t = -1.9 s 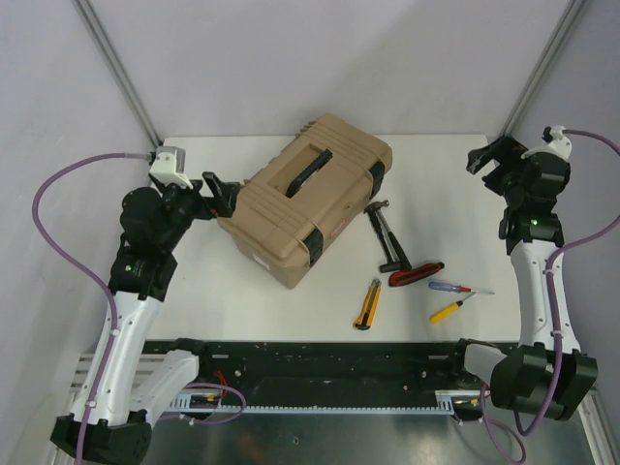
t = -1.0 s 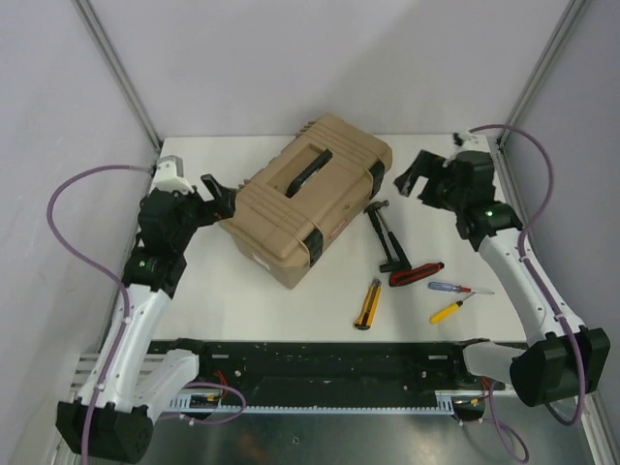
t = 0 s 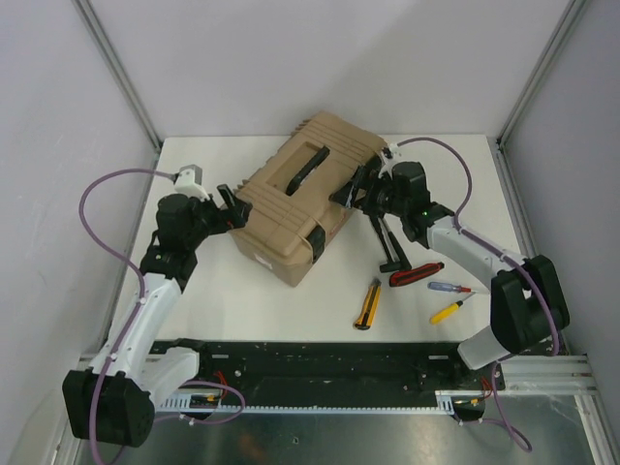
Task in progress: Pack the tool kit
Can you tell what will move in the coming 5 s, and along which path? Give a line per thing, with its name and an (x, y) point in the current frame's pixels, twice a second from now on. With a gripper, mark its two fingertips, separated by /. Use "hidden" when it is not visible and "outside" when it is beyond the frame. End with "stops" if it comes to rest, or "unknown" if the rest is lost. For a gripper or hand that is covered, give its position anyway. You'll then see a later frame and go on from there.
tan plastic toolbox: (306, 195) (304, 191) (304, 191) (304, 191) (294, 185) (290, 183) stops
robot's left gripper: (222, 210)/(250, 205) (228, 216)/(256, 212) (216, 200)/(247, 197) (230, 206)/(259, 204) (230, 216)/(258, 212) (221, 201)/(251, 197) (250, 194)/(280, 194) (275, 192)/(307, 197) stops
robot's right gripper: (330, 198)/(352, 204) (342, 178)/(360, 187) (365, 193)/(381, 205) (333, 219)/(345, 227) (321, 196)/(331, 206) (342, 181)/(355, 194) (349, 215)/(352, 232) (333, 222)/(332, 245) (331, 206)/(328, 228) (328, 205)/(325, 226) (321, 208)/(323, 228)

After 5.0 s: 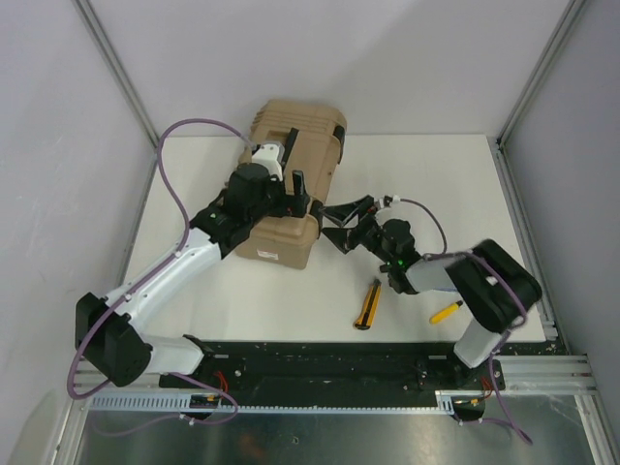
tan plastic toolbox: (286, 183) (284, 183) (284, 182) (270, 172) stops
robot's left gripper: (275, 193)/(307, 197) (213, 187)/(248, 184) (220, 212)/(250, 206) (223, 210)/(251, 203) (217, 200)/(247, 192) (237, 190)/(268, 186) (243, 194)/(274, 190) stops
robot's right gripper: (320, 208)/(323, 228) (317, 222)/(329, 238) (309, 203)/(320, 217) (306, 179)/(317, 193) (318, 187)/(321, 209) (320, 194)/(315, 217) (321, 197)/(314, 220) (320, 190)/(312, 211) (319, 194)/(313, 209) (319, 195)/(315, 208) (320, 196)/(318, 207)

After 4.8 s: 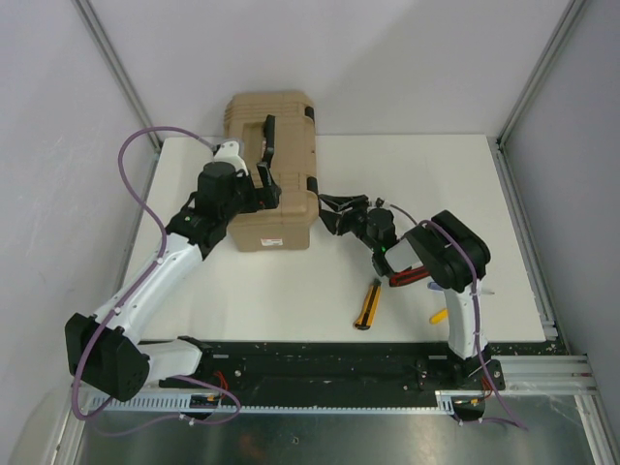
tan plastic toolbox: (270, 172) (268, 172) (267, 172) (267, 172) (267, 172) (267, 172) (263, 183) (260, 191) (257, 198) stops
robot's left gripper: (247, 193)/(278, 189) (245, 192)/(277, 189) (242, 193)/(274, 190) (230, 189)/(264, 186) (206, 176)/(239, 168) (215, 179)/(244, 170) (210, 187)/(238, 179) (204, 207)/(233, 197) (197, 179)/(229, 168) (209, 182)/(239, 172) (201, 179)/(231, 169)
robot's right gripper: (320, 196)/(317, 207) (322, 195)/(322, 203) (327, 177)/(332, 197) (319, 173)/(341, 187) (312, 154)/(332, 164) (300, 168)/(313, 172) (296, 185)/(309, 186) (288, 203)/(309, 207) (321, 157)/(331, 173) (321, 145)/(319, 163) (316, 143)/(313, 162)

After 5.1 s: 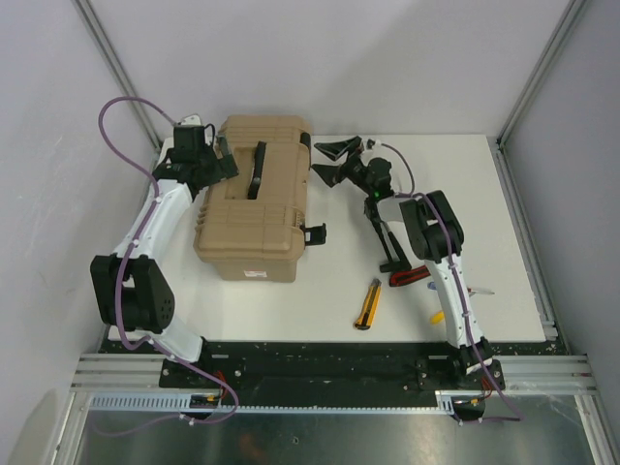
robot's left gripper: (200, 179)/(231, 169) (202, 178)/(232, 167) (203, 177)/(233, 167) (205, 176)/(235, 166) (205, 175)/(235, 166) (206, 175)/(236, 165) (213, 171)/(244, 164) (214, 170)/(244, 164) (213, 171)/(244, 163) (211, 175)/(242, 167) (211, 176)/(242, 168)
robot's right gripper: (316, 146)/(313, 165) (313, 147)/(309, 167) (314, 148)/(308, 165) (313, 158)/(312, 167) (314, 148)/(309, 168) (309, 154)/(305, 165) (310, 157)/(308, 164) (313, 154)/(312, 161) (318, 149)/(319, 166) (318, 140)/(323, 159) (315, 136)/(321, 151)

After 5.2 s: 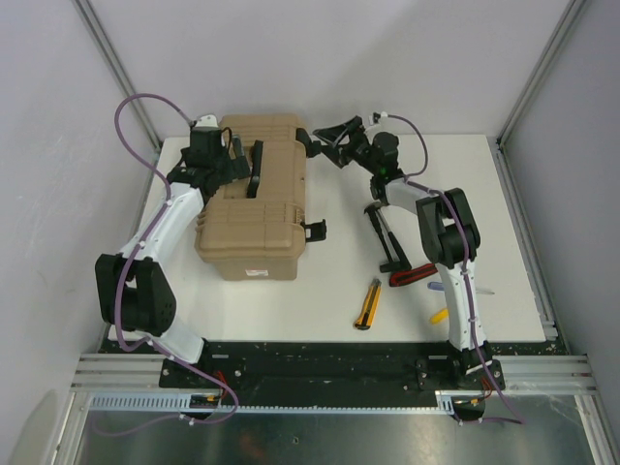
robot's left gripper: (211, 176)/(242, 168) (210, 178)/(242, 169) (205, 174)/(237, 165) (233, 154)/(266, 150) (246, 160)/(276, 162) (246, 160)/(267, 163) (253, 164)/(258, 164) (255, 163)/(260, 163) (238, 157)/(243, 156) (214, 154)/(218, 152) (182, 161)/(186, 158)
robot's right gripper: (315, 133)/(320, 147) (323, 143)/(329, 158) (333, 142)/(346, 156) (334, 165)/(354, 175) (337, 186)/(358, 196) (339, 189)/(360, 198) (340, 186)/(361, 195) (336, 185)/(359, 193) (314, 196)/(341, 198) (295, 203)/(323, 201) (290, 202)/(318, 200)

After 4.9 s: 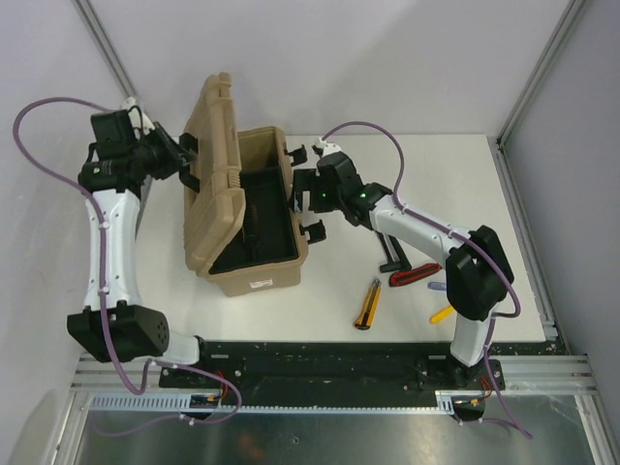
tan plastic toolbox: (246, 198) (243, 197) (237, 199) (230, 198) (227, 193) (235, 191) (242, 191) stops
robot's left gripper: (186, 160)/(190, 157) (176, 161)/(179, 158) (156, 167)/(158, 164) (144, 175)/(147, 172) (154, 166)/(155, 163) (145, 173)/(151, 162) (123, 173)/(136, 155) (97, 153)/(123, 129) (135, 124)/(170, 117) (191, 134)/(224, 141) (202, 137)/(237, 146)
robot's right gripper: (292, 203)/(320, 200) (291, 202)/(315, 200) (291, 202)/(307, 201) (293, 202)/(308, 202) (302, 202)/(318, 203) (305, 200)/(322, 202) (315, 195)/(341, 198) (307, 182)/(341, 176) (265, 214)/(293, 200) (263, 222)/(276, 217) (266, 208)/(274, 206)

